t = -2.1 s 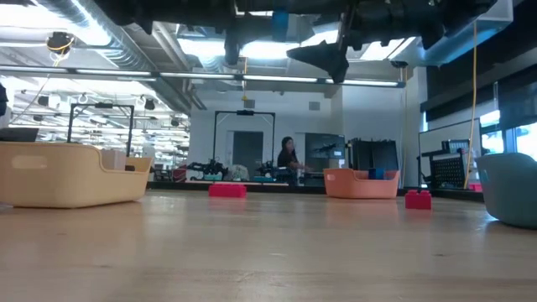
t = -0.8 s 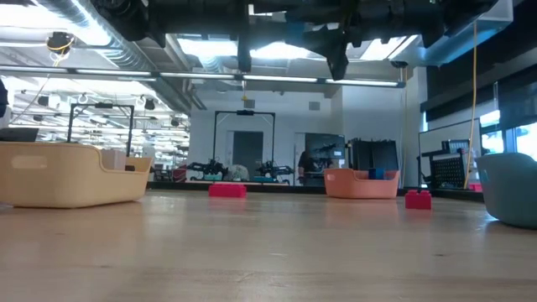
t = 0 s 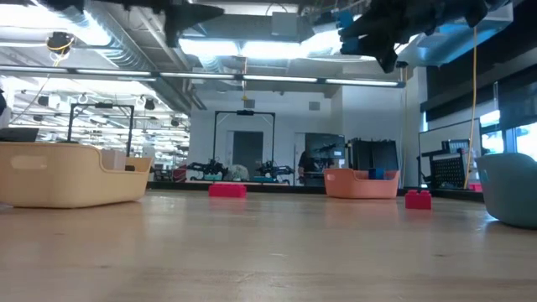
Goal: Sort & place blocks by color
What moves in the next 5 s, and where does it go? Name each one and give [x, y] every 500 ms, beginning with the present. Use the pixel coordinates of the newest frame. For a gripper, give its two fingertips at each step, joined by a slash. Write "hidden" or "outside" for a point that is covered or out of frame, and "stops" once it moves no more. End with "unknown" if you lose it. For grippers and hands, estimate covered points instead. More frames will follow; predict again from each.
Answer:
blue block: [346, 27] [347, 31] [346, 50] [352, 111] [354, 158] hidden hidden hidden hidden hidden hidden
robot's left gripper: [226, 9]/outside [215, 0]/outside outside outside outside outside outside outside outside [216, 18]/outside [246, 15]/outside
robot's right gripper: [342, 37]/[342, 50] [341, 34]/[341, 48] [338, 50]/[343, 62] [349, 117]/[357, 122] [345, 172]/[354, 176] [342, 175]/[354, 180] [341, 150]/[358, 160] [317, 28]/[320, 59] outside/[308, 14] outside/[309, 4] outside

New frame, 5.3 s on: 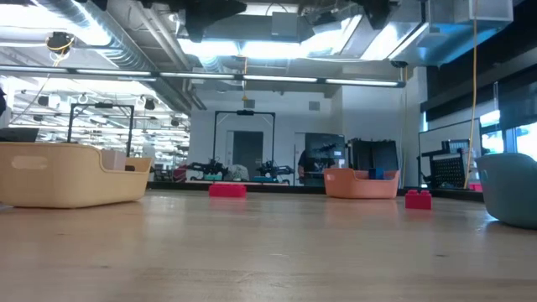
red block: [418, 200] [418, 200] [418, 200] [418, 200] [418, 200] [395, 173] [332, 98] [315, 29] [391, 50] [509, 82] hidden
robot's left gripper: [246, 7]/outside [245, 5]/outside [243, 22]/[247, 3] [245, 25]/[246, 7] [246, 22]/[246, 3] [234, 15]/outside [222, 4]/outside [261, 14]/outside stops
robot's right gripper: outside outside/[335, 18] [406, 107]/[437, 120] [402, 163]/[440, 167] [402, 197]/[442, 199] [406, 197]/[425, 197] [312, 77]/[314, 93] [307, 7]/[304, 26] [335, 29]/[331, 50] outside [511, 177]/[535, 185]

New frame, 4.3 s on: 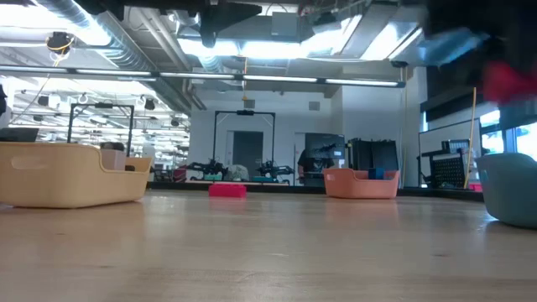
robot's left gripper: [262, 9]/outside [262, 12]/outside [262, 11]/outside [262, 10]/outside [259, 4]/outside outside outside outside outside outside outside
robot's right gripper: [511, 75]/[499, 97] [510, 165]/[534, 174] [516, 197]/outside [518, 203]/outside [517, 158]/outside [450, 20]/[459, 65] outside/[351, 18] outside/[337, 16] stops

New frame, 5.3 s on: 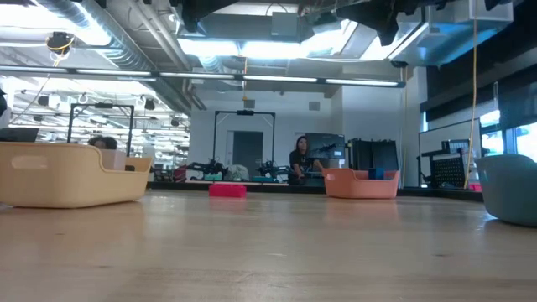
red block: [227, 190] [227, 190] [227, 190] [227, 190] [227, 190] [231, 168] [240, 113] [237, 69] [231, 28] [248, 9] [280, 4]
robot's left gripper: outside [260, 24]/[264, 7] [259, 92]/[262, 85] [245, 154]/[245, 152] [232, 184]/[226, 188] [225, 195]/[221, 197] [232, 146]/[232, 142] [234, 36]/[235, 22] [233, 34]/[234, 19] [256, 13]/outside [296, 5]/outside
robot's right gripper: outside/[337, 14] outside/[337, 14] outside/[337, 15] outside/[337, 15] outside/[336, 18] [332, 2]/[331, 29] [331, 3]/[331, 30] outside/[329, 23] outside/[329, 23] outside/[298, 14] outside/[293, 3]

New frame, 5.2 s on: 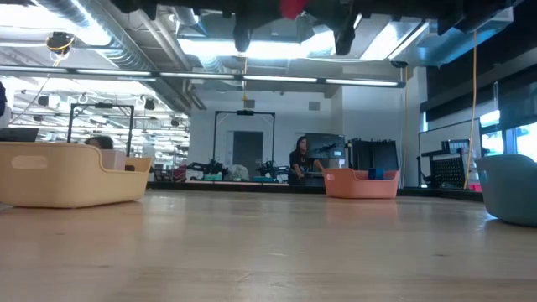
red block: [293, 2] [306, 3] [326, 6] [346, 10] [452, 30] hidden hidden hidden hidden hidden hidden
robot's left gripper: [302, 6]/outside [302, 4]/outside [275, 12]/outside outside outside outside outside outside outside outside outside
robot's right gripper: outside/[293, 2] outside outside/[323, 7] outside/[342, 11] [395, 10]/[389, 34] outside outside outside [418, 41]/[409, 87] outside/[311, 12] outside/[310, 16]

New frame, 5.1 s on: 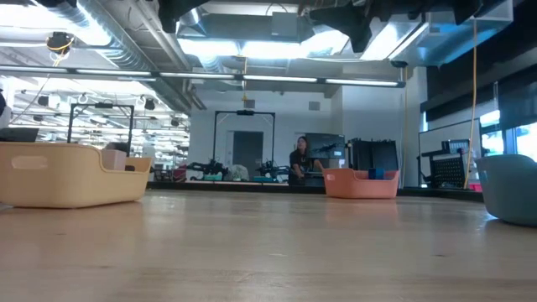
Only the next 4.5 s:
red block: hidden hidden hidden hidden hidden hidden [136, 6] [202, 3] [238, 6] [238, 13]
robot's left gripper: outside [149, 25]/outside outside outside outside outside [38, 30]/outside [223, 2]/outside [244, 27]/[244, 12] [243, 24]/[245, 10]
robot's right gripper: outside/[310, 16] outside/[311, 17] outside/[313, 29] stops

